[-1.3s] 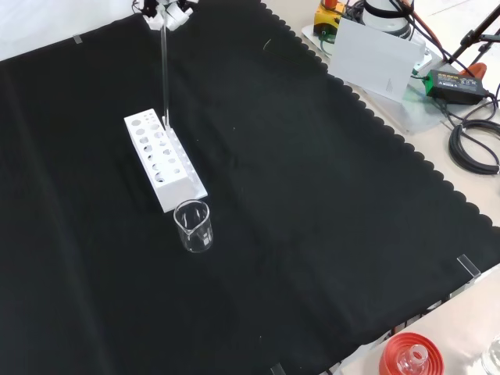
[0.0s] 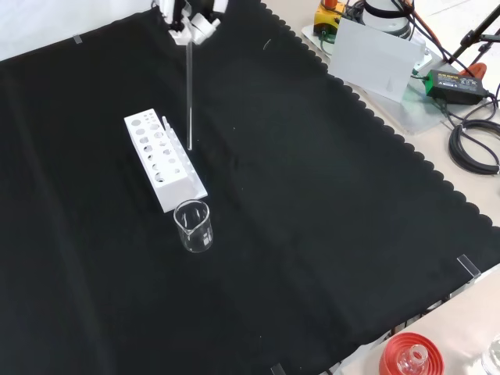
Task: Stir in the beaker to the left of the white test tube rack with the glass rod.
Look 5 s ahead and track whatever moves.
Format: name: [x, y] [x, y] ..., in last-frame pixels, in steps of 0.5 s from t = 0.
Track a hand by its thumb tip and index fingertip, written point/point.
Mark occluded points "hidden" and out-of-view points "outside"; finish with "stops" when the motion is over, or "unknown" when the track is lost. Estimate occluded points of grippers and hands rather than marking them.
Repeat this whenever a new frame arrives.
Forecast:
glass rod: [189, 80] [203, 103] [201, 126] [196, 149] [184, 159] [186, 167] [192, 174] [196, 182] [191, 187] [181, 183] [179, 178]
white five-fingered robot hand: [193, 35]/[185, 37] [207, 57]/[199, 60] [205, 82]/[197, 87] [198, 109]/[191, 114] [185, 118]/[177, 124] [187, 127]/[179, 133] [193, 136]/[185, 141] [198, 145]/[190, 151] [193, 149]/[185, 156] [182, 144]/[174, 151] [180, 138]/[172, 145]

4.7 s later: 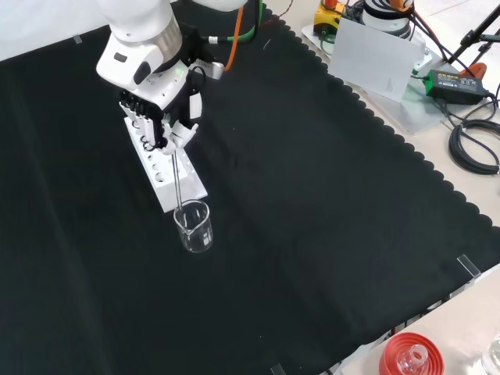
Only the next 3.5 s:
glass rod: [177, 181] [180, 175] [200, 173] [203, 181] [201, 185] [197, 187] [183, 189] [184, 182]
white five-fingered robot hand: [177, 142]/[170, 148] [182, 136]/[174, 142] [203, 134]/[195, 141] [207, 143]/[199, 149] [204, 147]/[197, 153] [200, 150]/[192, 156] [184, 152]/[177, 158] [186, 143]/[178, 149]

